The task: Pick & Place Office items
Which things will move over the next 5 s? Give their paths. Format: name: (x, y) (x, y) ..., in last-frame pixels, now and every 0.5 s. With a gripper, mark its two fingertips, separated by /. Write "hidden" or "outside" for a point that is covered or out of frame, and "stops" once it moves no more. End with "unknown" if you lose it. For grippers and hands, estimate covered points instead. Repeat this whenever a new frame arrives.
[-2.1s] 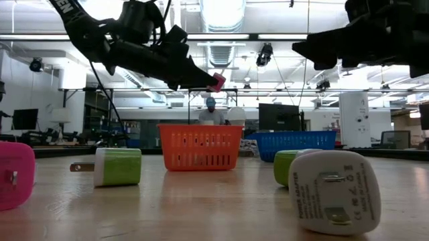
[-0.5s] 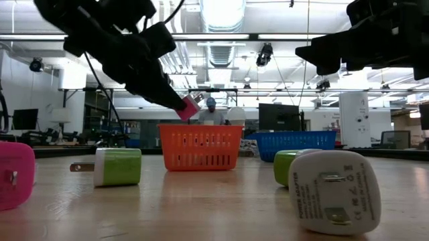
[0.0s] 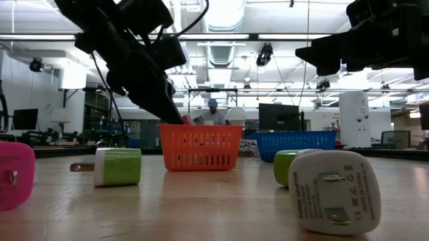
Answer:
orange plastic basket: (200, 147) (187, 142) (178, 145) (174, 147) stops
robot's left gripper: (183, 127)/(181, 127) (181, 145)/(178, 146) (184, 142)/(180, 143) (185, 138)/(180, 138) (190, 100)/(184, 96) (166, 95)/(157, 88) (164, 89)/(156, 83) (165, 83)/(157, 77) stops
robot's right gripper: (310, 45)/(295, 54) (310, 46)/(295, 55) (310, 47)/(295, 56) (311, 49)/(295, 57) (312, 55)/(295, 65) (325, 85)/(291, 99) (364, 93)/(300, 118) (401, 139)/(312, 139) (398, 148)/(307, 134) (374, 153)/(290, 123) (367, 188)/(282, 152)

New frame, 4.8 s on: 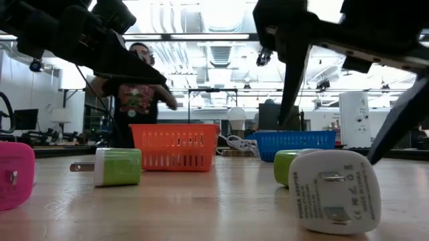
green charger plug: (299, 169) (307, 169) (317, 169) (327, 169) (333, 169) (335, 169) (269, 139) (206, 69) (194, 58) (194, 75) (189, 98)
robot's left gripper: (165, 81)/(157, 76) (165, 81)/(157, 75) (165, 81)/(157, 76) (165, 81)/(156, 75) (165, 80)/(156, 75) (165, 80)/(157, 75) (160, 83)/(151, 78) (158, 77)/(150, 72) (161, 65)/(153, 59) (166, 39)/(163, 32) (166, 46)/(163, 40)
robot's right gripper: (369, 160)/(285, 124) (356, 193)/(270, 163) (378, 184)/(286, 170) (381, 187)/(301, 176) (370, 197)/(309, 187) (353, 194)/(318, 188) (279, 168)/(251, 161) (180, 46)/(172, 49) (186, 59)/(184, 62) (186, 67)/(184, 70) (181, 89)/(180, 92)

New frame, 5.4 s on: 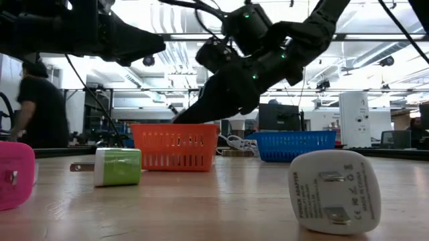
green charger plug: (182, 124) (186, 135) (179, 142) stops
robot's left gripper: (166, 46)/(163, 41) (165, 49)/(163, 44) (165, 49)/(163, 44) (165, 51)/(163, 47) (164, 59)/(162, 55) (162, 72)/(159, 69) (149, 92)/(144, 86) (128, 86)/(117, 77) (105, 94)/(90, 81) (54, 104)/(33, 81) (4, 155)/outside
robot's right gripper: (176, 121)/(176, 122) (181, 135)/(180, 135) (181, 135)/(180, 136) (169, 122)/(169, 123) (152, 77)/(152, 81) (194, 34)/(189, 41) (257, 52)/(247, 58) (306, 56)/(286, 63) (352, 47)/(328, 58) (357, 61)/(334, 70) (361, 69)/(337, 75)

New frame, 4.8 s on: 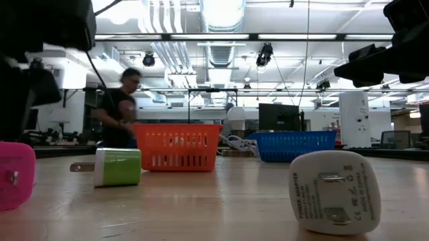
white rectangular power adapter: (12, 171) (13, 169) (15, 161) hidden hidden (57, 143) (112, 93) (185, 71) (226, 66) (259, 64) (285, 64)
robot's left gripper: (12, 141)/outside (11, 170)/outside (13, 162)/outside (2, 163)/outside outside (27, 152)/(20, 153) (113, 101)/(111, 102) (187, 71)/(187, 69) (254, 65)/(254, 64) (281, 65)/(282, 64) (286, 63)/(286, 62)
robot's right gripper: (358, 66)/(335, 74) (361, 70)/(337, 76) (362, 70)/(337, 76) (362, 70)/(337, 76) (362, 70)/(337, 76) (362, 70)/(338, 76) (361, 68)/(337, 75) (344, 46)/(326, 54) (302, 54)/(295, 62) (293, 57)/(287, 64) (285, 56)/(280, 63)

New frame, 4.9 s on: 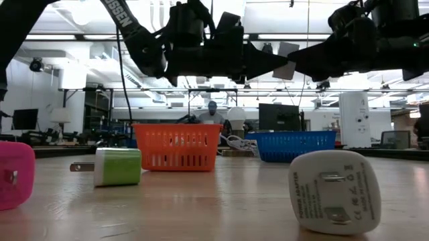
white rectangular power adapter: (286, 62) (285, 64) (284, 66) (286, 80) (289, 96) (294, 111) (296, 126) (290, 135) hidden hidden hidden
robot's left gripper: (286, 62)/(286, 60) (286, 64)/(286, 63) (285, 67)/(286, 66) (283, 69)/(283, 69) (261, 80)/(263, 76) (217, 86)/(217, 83) (197, 85)/(196, 81) (190, 93)/(189, 90) (185, 100)/(184, 98) (155, 99)/(153, 95) (104, 119)/(98, 113)
robot's right gripper: (286, 58)/(281, 64) (283, 54)/(279, 60) (278, 64)/(277, 65) (277, 64)/(276, 65) (277, 72)/(277, 73) (285, 109)/(286, 109) (292, 132)/(292, 131) (287, 141)/(287, 140) (291, 143)/(291, 142) (275, 129)/(277, 129) (263, 57)/(256, 67)

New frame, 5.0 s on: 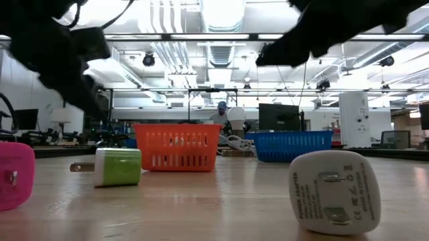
robot's left gripper: (104, 119)/(98, 113) (44, 134)/(26, 121) (28, 137)/outside (21, 159)/outside (36, 160)/outside (36, 159)/outside (31, 160)/outside (21, 165)/outside (19, 166)/outside (22, 167)/outside (23, 167)/outside
robot's right gripper: (263, 57)/(256, 67) (295, 25)/(275, 41) (312, 33)/(287, 47) (316, 44)/(292, 57) stops

